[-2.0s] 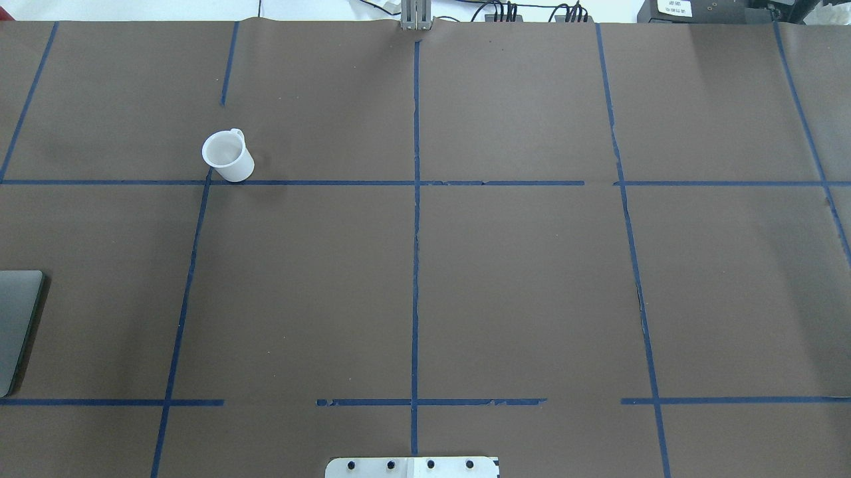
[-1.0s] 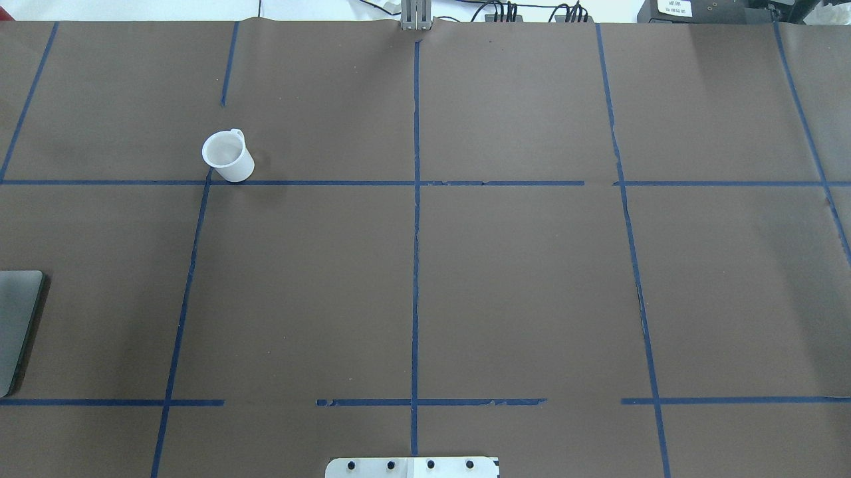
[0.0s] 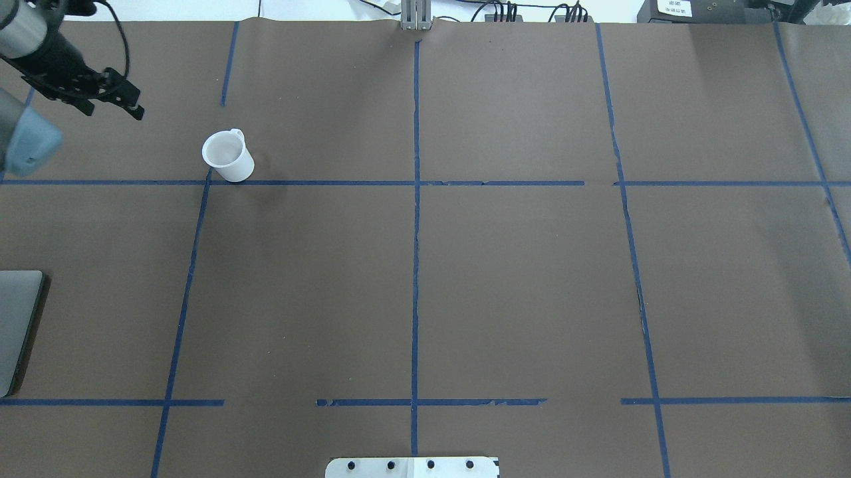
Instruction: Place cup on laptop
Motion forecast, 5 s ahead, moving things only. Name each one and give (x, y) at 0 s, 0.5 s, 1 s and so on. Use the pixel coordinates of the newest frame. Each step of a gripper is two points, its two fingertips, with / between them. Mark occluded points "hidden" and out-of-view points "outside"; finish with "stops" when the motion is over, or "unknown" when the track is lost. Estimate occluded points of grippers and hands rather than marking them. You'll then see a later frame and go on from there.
white cup: (229, 155) (229, 155) (229, 155) (229, 155) (224, 159) (144, 173) (4, 244) hidden hidden hidden hidden
robot gripper: (141, 117)/(90, 112) (215, 120)/(168, 116) (235, 129)/(192, 125) (254, 138)/(217, 133) (240, 139)/(231, 136) (164, 153)/(153, 149) (19, 219)/(9, 215) outside outside outside outside

